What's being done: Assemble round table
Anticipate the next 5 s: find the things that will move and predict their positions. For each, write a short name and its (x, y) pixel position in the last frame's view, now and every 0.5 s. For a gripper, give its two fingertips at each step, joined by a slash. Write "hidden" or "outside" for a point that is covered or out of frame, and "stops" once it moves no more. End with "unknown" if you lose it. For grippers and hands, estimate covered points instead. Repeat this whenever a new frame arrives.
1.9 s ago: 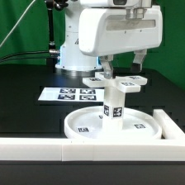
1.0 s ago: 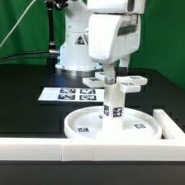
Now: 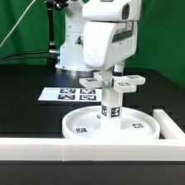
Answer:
gripper: (109, 87)/(116, 81) (107, 87)/(118, 82) (104, 85)/(125, 84) (105, 84)/(127, 85) (105, 84)/(127, 86) (108, 83)/(124, 87) (112, 82)/(120, 87) (112, 77)/(123, 84) (113, 70)/(130, 75) (107, 73)/(137, 75) (105, 75)/(138, 75)

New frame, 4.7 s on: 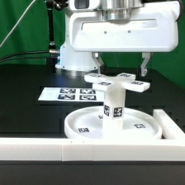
gripper: (106, 74)/(138, 76) (103, 76)/(136, 74) (104, 79)/(133, 74) (110, 76)/(127, 71) (113, 76)/(121, 70) (118, 77)/(113, 72) (121, 78)/(107, 73) (123, 82)/(110, 76) (121, 86)/(109, 79) (118, 85)/(111, 81) (113, 85)/(114, 81)

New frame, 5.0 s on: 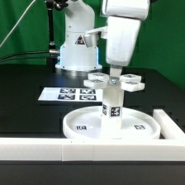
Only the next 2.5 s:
gripper: (113, 85)/(114, 81) (105, 83)/(117, 81) (103, 82)/(120, 81) (97, 79)/(124, 79) (96, 69)/(124, 69) (96, 69)/(123, 69)

